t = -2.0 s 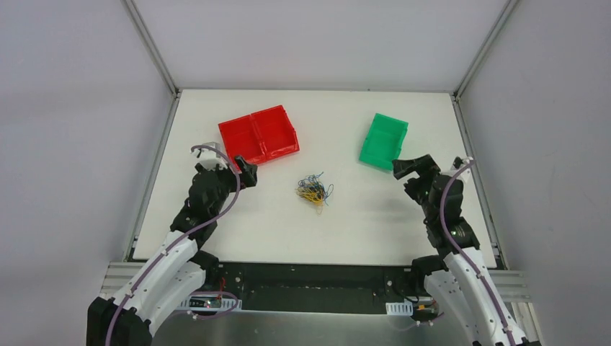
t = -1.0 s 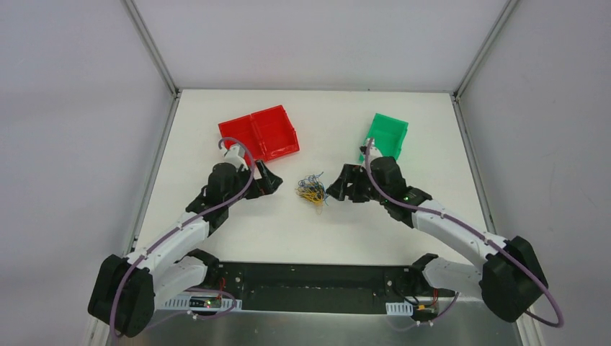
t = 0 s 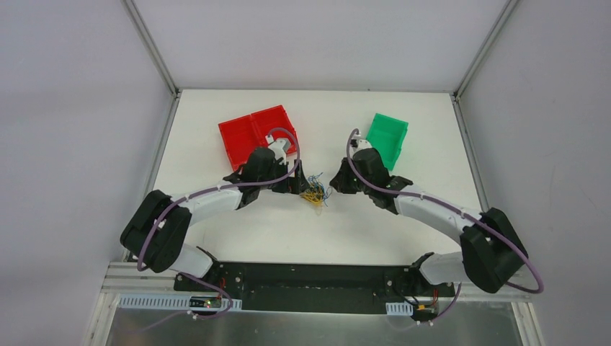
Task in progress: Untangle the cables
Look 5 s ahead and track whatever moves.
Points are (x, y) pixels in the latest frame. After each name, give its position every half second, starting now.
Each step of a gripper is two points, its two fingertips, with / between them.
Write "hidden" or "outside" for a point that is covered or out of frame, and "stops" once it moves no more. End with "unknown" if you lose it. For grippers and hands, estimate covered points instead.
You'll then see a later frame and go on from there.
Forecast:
tangled cable bundle: (314, 191) (314, 191) (315, 190) (316, 188) (318, 183) (323, 179) (319, 187) (311, 198) (325, 208) (330, 210) (331, 208)
blue cable: (312, 185) (312, 185) (313, 185) (312, 182) (302, 178) (285, 175) (285, 180) (300, 187) (316, 200) (322, 202) (325, 199)
black cable: (315, 188) (315, 188) (316, 188) (318, 185) (324, 180) (337, 178) (331, 187) (314, 200) (326, 211) (330, 213) (332, 211)
robot's left gripper: (290, 181)/(311, 185) (296, 184)/(314, 186) (302, 185)/(311, 186) (307, 186)/(308, 186) (286, 174)/(287, 174) (248, 174)/(248, 173) (260, 173)/(260, 173) (297, 185)/(297, 185) (316, 199)/(316, 200) (316, 199)/(316, 200) (311, 190)/(316, 196)
robot's right gripper: (331, 182)/(331, 182) (339, 176)/(349, 177) (320, 192)/(337, 194) (324, 187)/(324, 187) (367, 170)/(367, 170) (413, 177)/(413, 177) (399, 169)/(414, 184) (337, 188)/(355, 187) (323, 199)/(336, 193) (319, 203)/(326, 198) (334, 187)/(334, 187)

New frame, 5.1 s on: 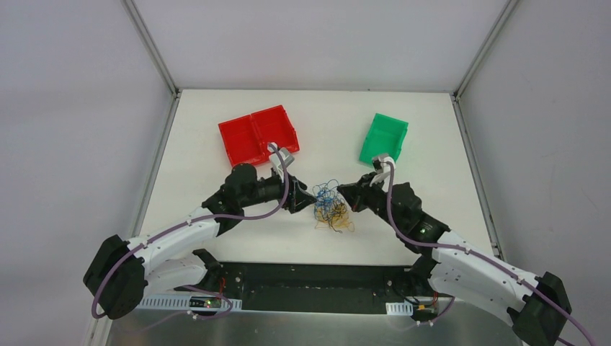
tangled cable bundle: (331, 207) (332, 207) (332, 206) (332, 204) (329, 199) (321, 195) (320, 196) (320, 196) (327, 193) (347, 189) (354, 193)
blue cable: (326, 198) (326, 197) (326, 194) (326, 188) (322, 182) (307, 180) stops
black cable: (332, 210) (333, 210) (333, 209) (332, 205) (329, 200) (323, 196) (322, 197) (322, 197) (327, 194) (338, 190) (337, 196)
robot's left gripper: (308, 186)/(317, 197) (314, 188)/(324, 201) (321, 193)/(329, 205) (314, 184)/(314, 185) (305, 173)/(306, 173) (286, 173)/(287, 174) (292, 176)/(293, 177) (292, 176)/(293, 177) (283, 178)/(284, 178) (264, 175)/(264, 175) (266, 172)/(266, 172)
robot's right gripper: (338, 187)/(338, 187) (339, 187)/(339, 187) (341, 186)/(341, 186) (357, 179)/(357, 179) (391, 184)/(391, 184) (388, 176)/(388, 176) (339, 185)/(353, 183) (331, 182)/(346, 179) (346, 172)/(346, 172) (393, 168)/(393, 168) (380, 171)/(391, 175)

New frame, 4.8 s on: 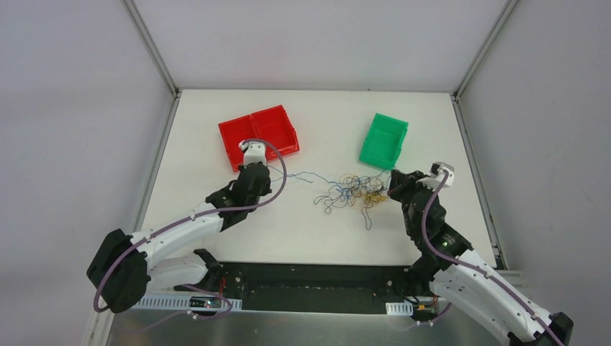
blue cable: (305, 179) (313, 187) (317, 193) (310, 190) (250, 178) (244, 172) (255, 167) (246, 130) (253, 116) (250, 126) (243, 140)
black cable: (339, 196) (334, 196) (330, 198) (330, 204) (328, 192) stops
robot's left gripper: (263, 173)/(263, 173) (287, 179)/(287, 179) (304, 191)/(304, 191) (292, 188)/(292, 188) (227, 171)/(227, 171) (237, 172)/(237, 172) (243, 160)/(244, 160) (230, 114)/(231, 114) (227, 79)/(228, 79) (227, 101)/(228, 100) (219, 128)/(220, 128)
robot's right gripper: (394, 170)/(394, 170) (348, 179)/(366, 179) (322, 190)/(340, 183) (322, 181)/(332, 179) (348, 168)/(355, 169) (340, 172)/(356, 174) (342, 167)/(362, 168) stops

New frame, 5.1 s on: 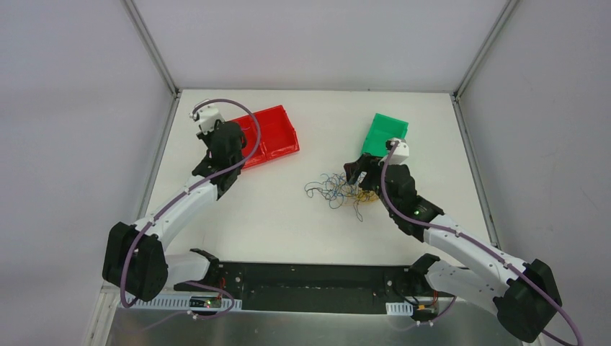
robot's left gripper: (213, 128)/(214, 128) (213, 129)/(213, 129) (236, 135)/(237, 134) (240, 143)/(244, 142) (235, 119)/(262, 111) (298, 181)/(320, 187) (316, 178)/(332, 192) (313, 183)/(319, 189) (310, 176)/(311, 177) (322, 183)/(323, 183) (322, 182)/(322, 182)
robot's right gripper: (346, 164)/(365, 167) (346, 165)/(365, 167) (346, 165)/(365, 167) (346, 165)/(366, 167) (346, 167)/(366, 170) (355, 166)/(376, 172) (356, 166)/(377, 172) (355, 167)/(376, 174) (346, 175)/(367, 180) (344, 174)/(365, 179) (341, 180)/(350, 179)

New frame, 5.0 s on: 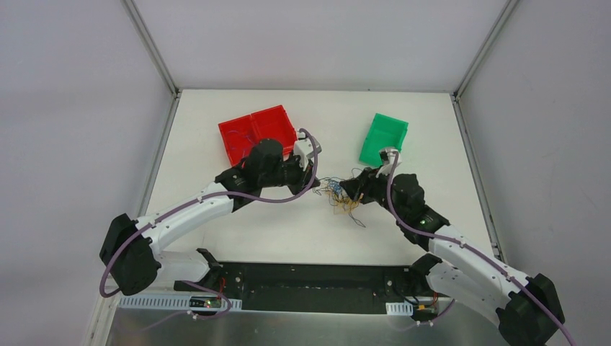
tangled cable bundle: (342, 195) (342, 196) (348, 188) (353, 185) (351, 183) (344, 179) (350, 179) (354, 179) stops
black cable: (329, 188) (328, 189) (323, 179) (310, 172) (301, 169) (300, 169) (294, 171) (259, 168) (265, 169) (276, 149) (260, 108)
robot's left gripper: (322, 182)/(322, 182) (323, 185)/(323, 186) (311, 176)/(311, 177) (275, 158)/(275, 158) (272, 159)/(272, 159) (280, 161)/(280, 161) (279, 162)/(279, 162) (228, 162)/(228, 162) (245, 160)/(245, 160) (254, 148)/(254, 148) (237, 102)/(237, 102)
robot's right gripper: (340, 182)/(349, 180) (331, 188)/(341, 184) (350, 174)/(350, 174) (392, 172)/(392, 172) (371, 167)/(390, 175) (329, 186)/(347, 181) (325, 176)/(343, 171) (353, 172)/(364, 174) (346, 168)/(368, 171) (352, 162)/(377, 167) (354, 162)/(379, 167)

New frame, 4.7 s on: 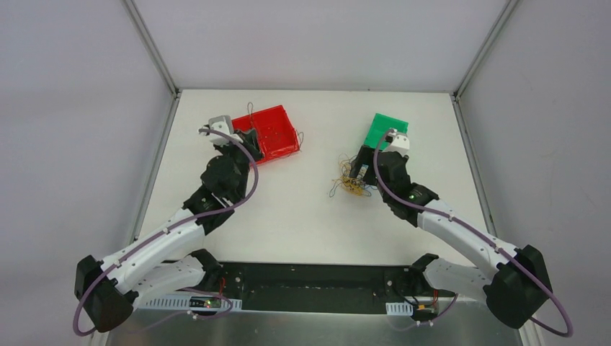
tangled cable bundle: (355, 179) (355, 179) (355, 179) (355, 179) (355, 179) (355, 179) (355, 179) (355, 179) (346, 178) (330, 186) (325, 191)
black cable: (275, 137) (253, 96) (263, 115) (274, 130) (278, 134) (274, 133) hidden (273, 133) stops
robot's left gripper: (252, 127)/(252, 127) (245, 95)/(246, 95) (260, 114)/(260, 114) (263, 127)/(263, 127) (280, 138)/(281, 138) (270, 132)/(280, 134) (274, 124)/(293, 126) (304, 169)/(325, 179) (289, 158)/(312, 168) (288, 162)/(312, 172) (301, 169)/(324, 180)
robot's right gripper: (353, 162)/(378, 167) (354, 161)/(380, 167) (354, 160)/(379, 165) (354, 160)/(379, 166) (355, 160)/(380, 166) (356, 159)/(381, 165) (358, 157)/(384, 165) (369, 160)/(390, 173) (354, 179)/(357, 181) (318, 185)/(334, 189) (339, 170)/(355, 175)

